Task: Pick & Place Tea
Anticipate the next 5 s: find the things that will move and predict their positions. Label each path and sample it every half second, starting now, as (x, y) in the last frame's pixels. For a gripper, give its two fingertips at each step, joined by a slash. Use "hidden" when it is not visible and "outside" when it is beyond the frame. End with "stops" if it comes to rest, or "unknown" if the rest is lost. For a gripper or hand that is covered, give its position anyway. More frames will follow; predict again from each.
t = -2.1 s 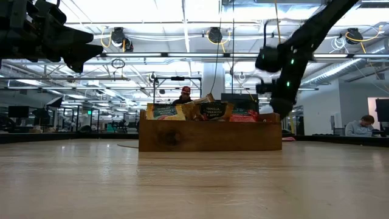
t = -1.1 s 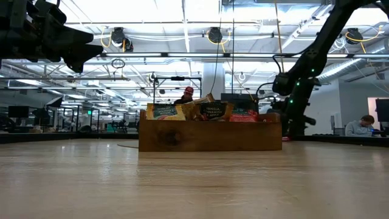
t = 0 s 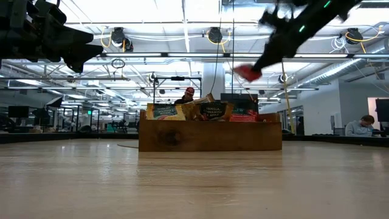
red tea packet: (247, 72) (246, 86) (245, 99) (245, 107) (245, 120) (245, 128) stops
robot's right gripper: (249, 76)/(249, 76) (245, 76)/(245, 76) (241, 90)/(241, 90) (243, 99)/(243, 99) (245, 114)/(244, 113) (241, 98)/(237, 88) (262, 123)/(262, 119) (241, 123)/(246, 122) (249, 140)/(249, 140) (299, 129)/(299, 129) (299, 146)/(299, 146)

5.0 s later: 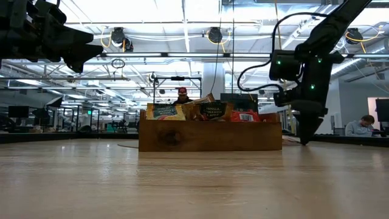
red tea packet: (292, 141) (291, 143) (295, 142) (289, 142) (289, 142) (290, 142) (282, 135) (269, 124) (256, 112) (249, 109) (247, 112)
robot's right gripper: (299, 146)/(299, 146) (275, 133)/(275, 133) (294, 147)/(294, 147) (309, 142)/(309, 142) (296, 133)/(296, 130) (293, 154)/(293, 150) (303, 163)/(303, 162) (277, 120)/(277, 120) (245, 92)/(245, 92) (234, 112)/(234, 112) (226, 105)/(226, 102)

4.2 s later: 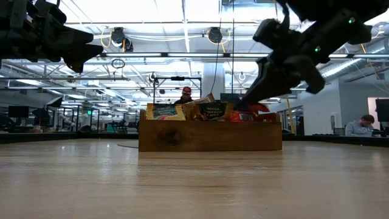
red tea packet: (250, 108) (248, 111) (246, 113) (244, 116) (244, 120) (241, 124) stops
wooden box of tea packets: (210, 133) (210, 133) (210, 133) (210, 133) (210, 133) (205, 133) stops
robot's right gripper: (241, 103)/(241, 103) (233, 113)/(233, 112) (223, 99)/(223, 96) (228, 75)/(228, 75) (243, 126)/(243, 126) (240, 140)/(240, 140) (233, 132)/(233, 132) (224, 78)/(224, 78) (225, 106)/(227, 104) (226, 140)/(229, 139) (250, 149)/(253, 148)

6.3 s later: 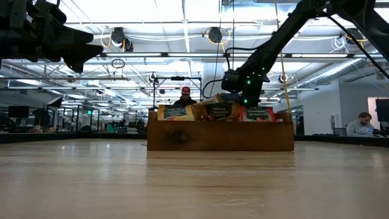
red tea packet: hidden hidden hidden hidden (260, 102) (258, 107) (260, 111) (264, 113) (268, 115) (273, 119) (275, 118)
wooden box of tea packets: (221, 133) (223, 133) (223, 133) (223, 133) (224, 133) (225, 133) (226, 133) (226, 133) (229, 133) (236, 133) (237, 133)
robot's right gripper: (241, 142)/(246, 139) (241, 140)/(242, 140) (230, 118)/(230, 118) (250, 93)/(250, 93) (261, 108)/(261, 108) (257, 116)/(256, 115) (243, 96)/(242, 93) (252, 89)/(252, 88) (253, 122)/(253, 122) (260, 137)/(260, 137) (253, 111)/(253, 111)

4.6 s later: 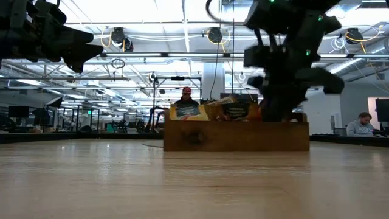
red tea packet: (274, 119) (275, 118) (276, 120) (274, 120) (271, 121) (265, 123) stops
wooden box of tea packets: (236, 133) (238, 133) (237, 133) (235, 133) (233, 133) (228, 133) stops
robot's right gripper: (261, 132)/(261, 132) (250, 112)/(250, 112) (262, 130)/(262, 130) (261, 115)/(261, 115) (276, 133)/(276, 133) (263, 131)/(263, 131) (237, 89)/(237, 89) (228, 81)/(228, 81) (242, 116)/(245, 115) (235, 131)/(244, 130) (231, 141)/(240, 141)

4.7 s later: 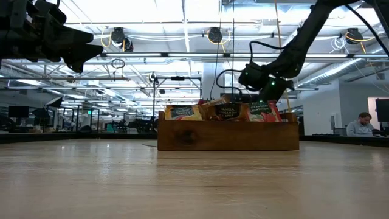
red tea packet: hidden hidden hidden hidden hidden hidden hidden (252, 79) (246, 85) (256, 91) (262, 102)
robot's right gripper: (234, 141)/(243, 142) (229, 133)/(235, 135) (222, 126)/(226, 125) (228, 141)/(230, 141) (233, 143)/(234, 143) (222, 135)/(222, 135) (226, 100)/(226, 100) (247, 82)/(247, 82) (251, 85)/(251, 85) (260, 85)/(260, 85) (262, 96)/(262, 96)

